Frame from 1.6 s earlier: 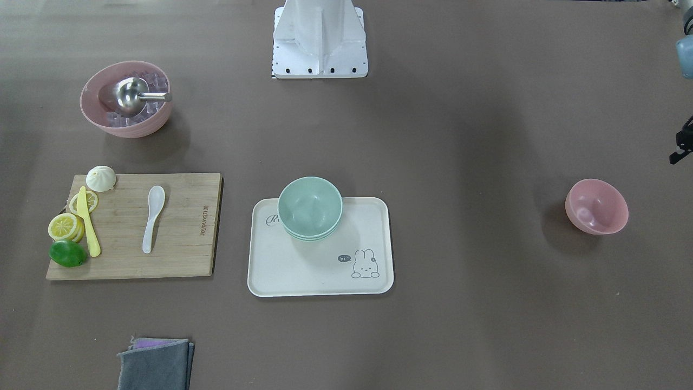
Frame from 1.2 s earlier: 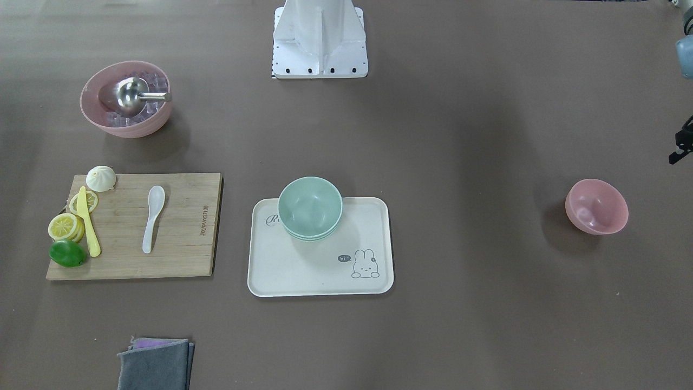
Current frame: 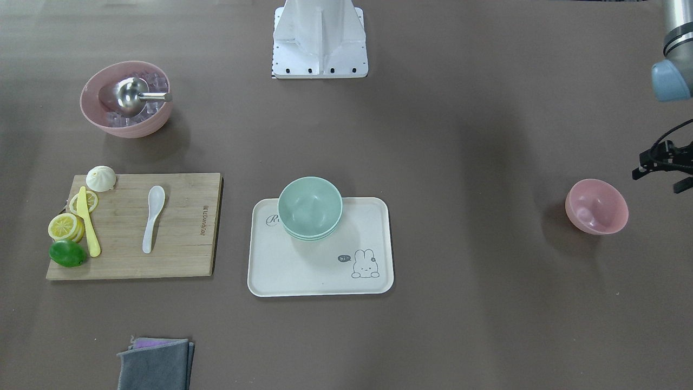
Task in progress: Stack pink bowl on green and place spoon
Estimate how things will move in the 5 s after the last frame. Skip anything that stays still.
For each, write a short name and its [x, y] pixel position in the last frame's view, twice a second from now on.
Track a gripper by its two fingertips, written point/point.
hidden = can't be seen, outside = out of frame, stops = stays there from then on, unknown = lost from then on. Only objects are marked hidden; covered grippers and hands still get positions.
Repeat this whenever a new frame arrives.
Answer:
small pink bowl: [597, 207] [591, 206] [586, 205] [570, 203] [464, 197] [358, 191] [329, 194] [320, 200] [311, 205] stops
robot's left gripper: [675, 190]/[637, 176] [650, 213]/[614, 201] [626, 213]/[598, 205] [603, 215]/[601, 214] [524, 217]/[522, 217] [392, 192]/[390, 192] [341, 192]/[339, 192] [338, 195]/[336, 195] [365, 201]/[342, 199] [399, 193]/[358, 188] [403, 193]/[362, 188]
robot's right gripper: outside outside outside outside outside [82, 181]/[41, 182] [120, 189]/[80, 190] [129, 196]/[89, 197] [142, 213]/[103, 212] [167, 232]/[128, 230] [168, 230]/[140, 229]

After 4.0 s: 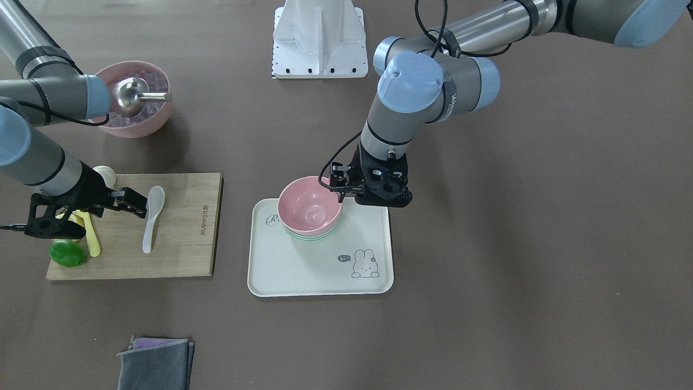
white spoon: [154, 216] [155, 215] [157, 215] [164, 214] [216, 209] [268, 204] [307, 201] [301, 206] [295, 211] stops
robot's left gripper: [370, 200]/[343, 198] [400, 193]/[359, 188] [403, 193]/[362, 188] [404, 194]/[364, 189] [471, 187]/[431, 177] [533, 184]/[493, 172] [537, 184]/[497, 172] [545, 186]/[505, 174] [630, 180]/[587, 167] outside/[651, 145] outside/[659, 144]
robot's right gripper: [145, 216]/[105, 215] [168, 232]/[130, 230] [167, 230]/[143, 229] [165, 227]/[159, 227] [224, 223]/[217, 222] [297, 221]/[290, 219] [313, 217]/[300, 212] [234, 210]/[198, 202] [21, 214]/outside outside outside

